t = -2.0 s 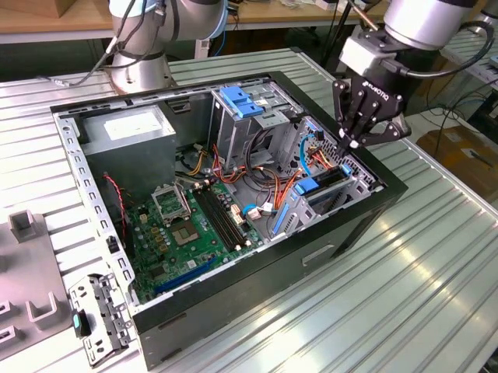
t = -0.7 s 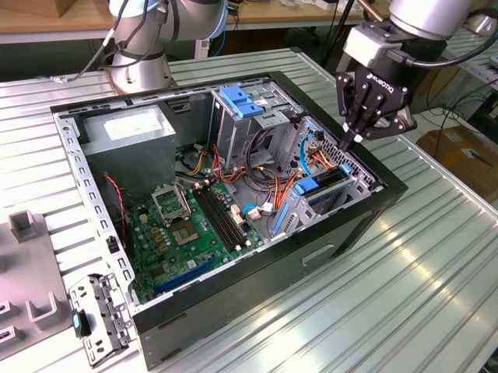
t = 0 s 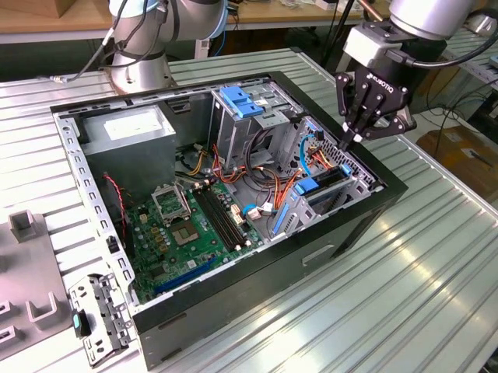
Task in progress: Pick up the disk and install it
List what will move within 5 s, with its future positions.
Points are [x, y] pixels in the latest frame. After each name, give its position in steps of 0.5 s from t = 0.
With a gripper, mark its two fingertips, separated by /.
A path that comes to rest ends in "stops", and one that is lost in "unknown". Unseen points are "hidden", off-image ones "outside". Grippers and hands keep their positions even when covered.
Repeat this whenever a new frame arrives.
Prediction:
gripper: [347, 145]/[348, 145] [347, 145]/[347, 145] [346, 145]/[346, 146] [340, 148]/[341, 148] [335, 149]/[336, 150] [337, 144]/[337, 145] [331, 139]/[331, 139] [323, 129]/[323, 129] [317, 123]/[318, 124] [319, 127]/[320, 127] [318, 129]/[324, 133]

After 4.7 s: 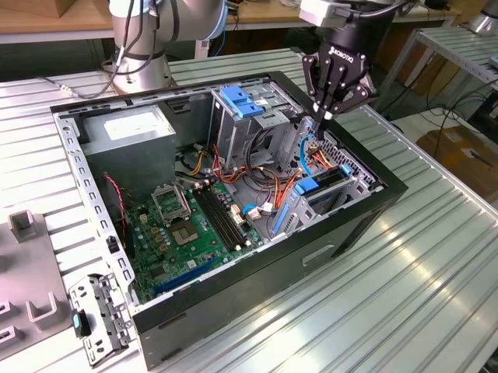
gripper: [320, 128]/[321, 128] [317, 129]/[326, 135] [318, 134]/[327, 139] [322, 139]/[325, 141] [322, 142]/[325, 143] [323, 144]/[325, 145] [322, 148]/[325, 149] [322, 152]/[325, 153] stops

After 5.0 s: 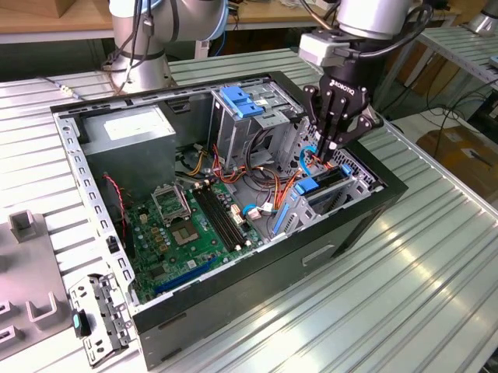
gripper: [323, 155]/[326, 157] [323, 154]/[326, 156] [325, 155]/[328, 157] [323, 156]/[325, 158] [323, 159]/[326, 161] [325, 162]/[328, 164] [325, 163]/[328, 166] stops

